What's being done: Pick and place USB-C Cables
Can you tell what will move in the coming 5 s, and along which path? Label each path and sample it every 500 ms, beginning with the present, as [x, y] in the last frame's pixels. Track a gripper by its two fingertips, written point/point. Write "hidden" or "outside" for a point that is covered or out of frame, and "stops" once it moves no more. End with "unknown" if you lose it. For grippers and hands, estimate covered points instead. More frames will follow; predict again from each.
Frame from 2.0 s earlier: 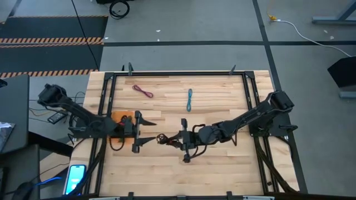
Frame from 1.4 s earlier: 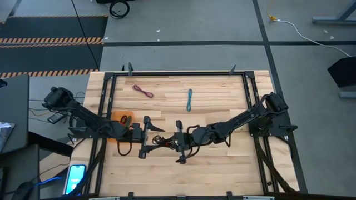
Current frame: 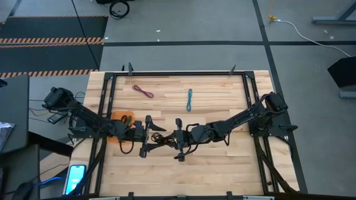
black coiled cable with red tie: [163, 140] [162, 139] [163, 136] [161, 131] [150, 125] [133, 119] [128, 119] [126, 121] [127, 123] [128, 125] [128, 127]
robot's left gripper: [166, 131]/[165, 145] [166, 131]/[165, 142] [166, 135]/[165, 136] [165, 134]/[165, 135] [152, 125]/[153, 126] [135, 118]/[135, 119] [124, 122]/[125, 123] [126, 124]/[127, 124] [126, 127]/[128, 128] [126, 127]/[129, 128] [126, 123]/[131, 126]
robot's right gripper: [161, 143]/[161, 140] [161, 143]/[161, 140] [161, 143]/[161, 136] [165, 142]/[166, 133] [171, 137]/[173, 129] [181, 132]/[184, 123] [185, 133]/[187, 125] [185, 133]/[187, 125] [186, 137]/[187, 128] [188, 143]/[189, 134] [189, 144]/[191, 135]

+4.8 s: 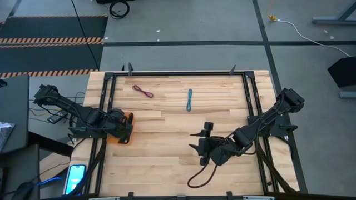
robot's left gripper: [125, 127]/[130, 128] [130, 115]/[134, 119] [132, 112]/[136, 116] [134, 116]/[138, 120] [132, 115]/[136, 118] [131, 118]/[136, 121] [132, 118]/[137, 121] [132, 114]/[136, 118] [130, 110]/[135, 114] [137, 101]/[139, 106] [134, 96]/[135, 100]
robot's right gripper: [189, 144]/[191, 135] [189, 144]/[191, 135] [189, 144]/[191, 135] [189, 144]/[190, 135] [189, 144]/[190, 135] [189, 144]/[191, 135] [189, 144]/[190, 135] [189, 144]/[190, 135] [189, 144]/[191, 135] [190, 145]/[191, 136] [189, 133]/[192, 125]

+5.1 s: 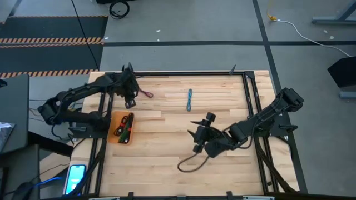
robot's left gripper: [133, 94]/[134, 98] [134, 91]/[135, 95] [137, 87]/[138, 94] [143, 86]/[143, 93] [142, 89]/[142, 95] [143, 91]/[143, 97] [144, 90]/[144, 96] [142, 95]/[142, 95] [143, 90]/[144, 95] [143, 92]/[144, 96] [143, 95]/[143, 97]
robot's right gripper: [188, 129]/[191, 121] [183, 115]/[186, 108] stops

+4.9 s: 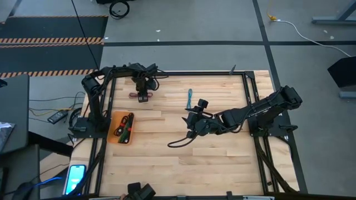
maroon coiled cable: [141, 95] [150, 94] [160, 94] [167, 93] [167, 97] [158, 104] [159, 110] [161, 111] [162, 113] [162, 113] [158, 110]
robot's left gripper: [143, 95]/[143, 97] [143, 97]/[143, 97] [156, 95]/[156, 95] [169, 95]/[169, 95] [168, 96]/[168, 97] [158, 104]/[157, 105] [159, 108]/[159, 109] [163, 111]/[163, 112] [163, 115]/[163, 116] [162, 117]/[160, 124] [140, 109]/[138, 118]
robot's right gripper: [182, 117]/[185, 109] [182, 117]/[185, 109] [183, 117]/[185, 109] [185, 106]/[190, 99] [178, 107]/[184, 99] [169, 113]/[171, 104] [163, 118]/[164, 109] [161, 116]/[163, 108] [163, 112]/[163, 111] [163, 112]/[163, 111] [160, 109]/[160, 109]

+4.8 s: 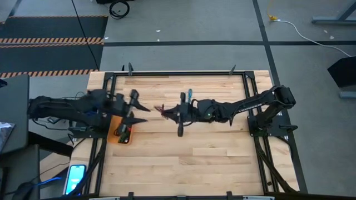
maroon coiled cable: [161, 111] [152, 108] [140, 111] [127, 122] [123, 126] [123, 129] [123, 129] [123, 129] [122, 128] [121, 127] [121, 124]
robot's left gripper: [150, 112]/[147, 122] [137, 108]/[135, 117] [127, 103]/[124, 112] [121, 91]/[121, 99] [123, 93]/[122, 101] [123, 94]/[123, 101] [127, 95]/[127, 102] [132, 95]/[131, 102] [137, 97]/[136, 103] [136, 101]/[135, 108] [133, 111]/[132, 119]
robot's right gripper: [161, 111]/[161, 111] [157, 108]/[157, 107] [140, 117]/[140, 116] [130, 119]/[130, 118] [125, 122]/[125, 122] [124, 128]/[123, 128] [122, 126]/[122, 125] [124, 127]/[123, 126] [125, 128]/[122, 125] [124, 124]/[120, 117] [123, 120]/[123, 119]

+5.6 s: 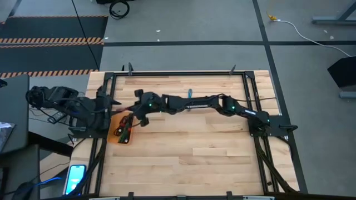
maroon coiled cable: [123, 110] [126, 108] [127, 105] [125, 104] [124, 104] [124, 105] [125, 104] [125, 101] [124, 97] [122, 98] [118, 104]
robot's left gripper: [122, 104]/[122, 112] [123, 103]/[123, 110] [122, 101]/[122, 109] [129, 102]/[129, 110] [132, 100]/[133, 108] [132, 99]/[133, 108] [133, 98]/[135, 106] [133, 98]/[134, 100] [133, 98]/[134, 99] [127, 97]/[128, 98] [120, 111]/[121, 112]
robot's right gripper: [128, 109]/[128, 109] [136, 107]/[136, 106] [137, 105]/[137, 105] [133, 104]/[133, 104] [133, 106]/[133, 105] [132, 105]/[132, 104] [132, 105]/[132, 104] [134, 101]/[133, 99] [134, 103]/[134, 100] [150, 97]/[150, 90] [175, 89]/[176, 82]

